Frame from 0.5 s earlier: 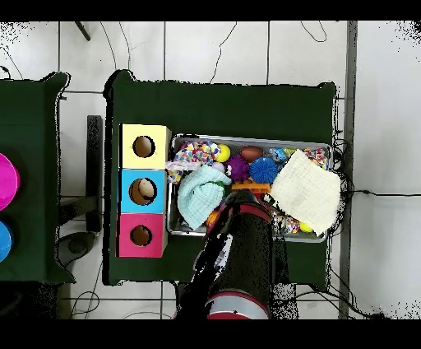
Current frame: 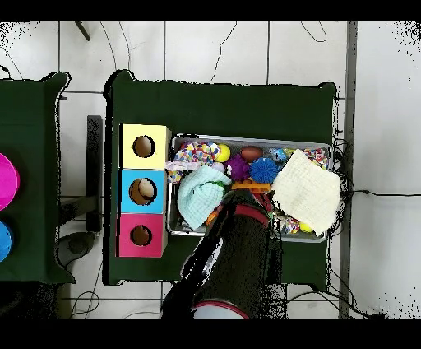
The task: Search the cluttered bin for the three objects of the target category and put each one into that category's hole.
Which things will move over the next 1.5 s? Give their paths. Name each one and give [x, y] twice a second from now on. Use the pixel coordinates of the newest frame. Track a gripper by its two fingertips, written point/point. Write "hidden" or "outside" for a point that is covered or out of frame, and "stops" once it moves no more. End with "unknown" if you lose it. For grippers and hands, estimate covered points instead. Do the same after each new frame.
gripper: [266, 196]/[275, 190] [265, 186]/[275, 180] [273, 182]/[283, 176] [278, 183]/[287, 177]

